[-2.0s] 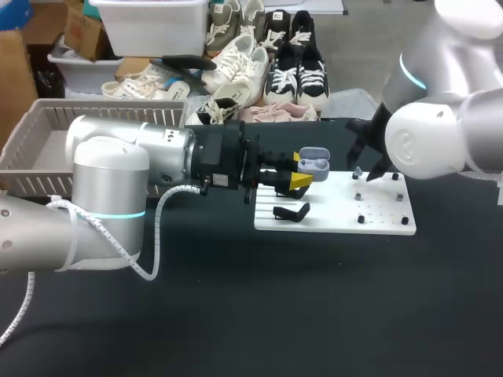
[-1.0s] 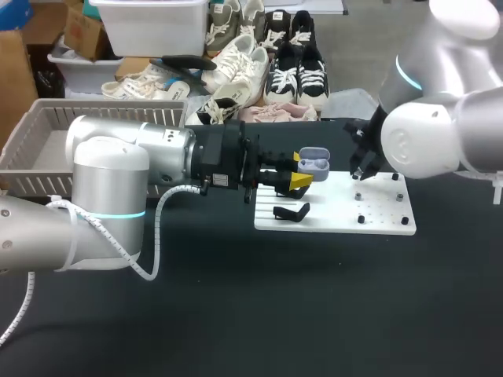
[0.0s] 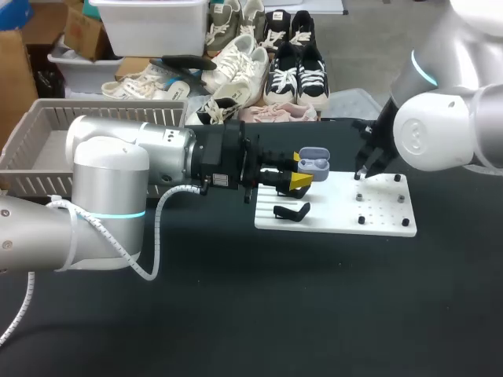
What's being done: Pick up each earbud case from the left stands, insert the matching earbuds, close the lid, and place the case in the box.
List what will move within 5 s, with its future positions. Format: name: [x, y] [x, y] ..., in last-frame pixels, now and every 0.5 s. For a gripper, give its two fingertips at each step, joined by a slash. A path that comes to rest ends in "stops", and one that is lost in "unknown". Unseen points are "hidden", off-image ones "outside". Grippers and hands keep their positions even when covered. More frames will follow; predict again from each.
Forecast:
lavender earbud: [362, 171] [373, 154] [378, 137] [384, 120] [355, 130] [321, 141] [314, 144] [316, 147] [314, 151] [311, 155] [309, 157]
robot's right gripper: [360, 172]/[366, 175] [370, 156]/[376, 160] [388, 143]/[395, 145] [384, 119]/[392, 119] [356, 129]/[365, 128] [319, 140]/[327, 138] [310, 143]/[319, 142] [311, 146]/[320, 145] [310, 152]/[318, 151] [307, 156]/[315, 155] [304, 158]/[312, 157]

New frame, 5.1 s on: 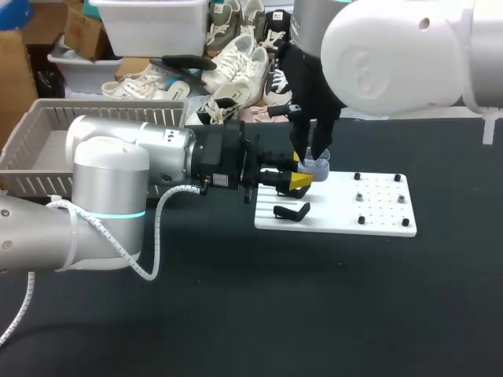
lavender earbud case: [314, 165] [314, 165] [314, 165] [314, 165] [314, 165] [314, 165] [314, 165] [312, 164] [293, 147] [227, 110] [153, 87]
robot's left gripper: [311, 166]/[311, 178] [311, 166]/[311, 178] [311, 166]/[311, 178] [311, 166]/[311, 178] [311, 166]/[311, 178] [311, 166]/[311, 178] [311, 166]/[311, 178] [311, 166]/[311, 178] [299, 146]/[300, 156] [220, 110]/[223, 119] [136, 80]/[143, 89]
robot's right gripper: [304, 158]/[312, 156] [305, 157]/[314, 156] [306, 159]/[314, 158] [306, 164]/[314, 163] [296, 162]/[318, 159] [313, 129]/[357, 132] [319, 143]/[372, 149] [323, 148]/[376, 154] [335, 126]/[390, 132] [351, 131]/[404, 140] [350, 130]/[403, 140]

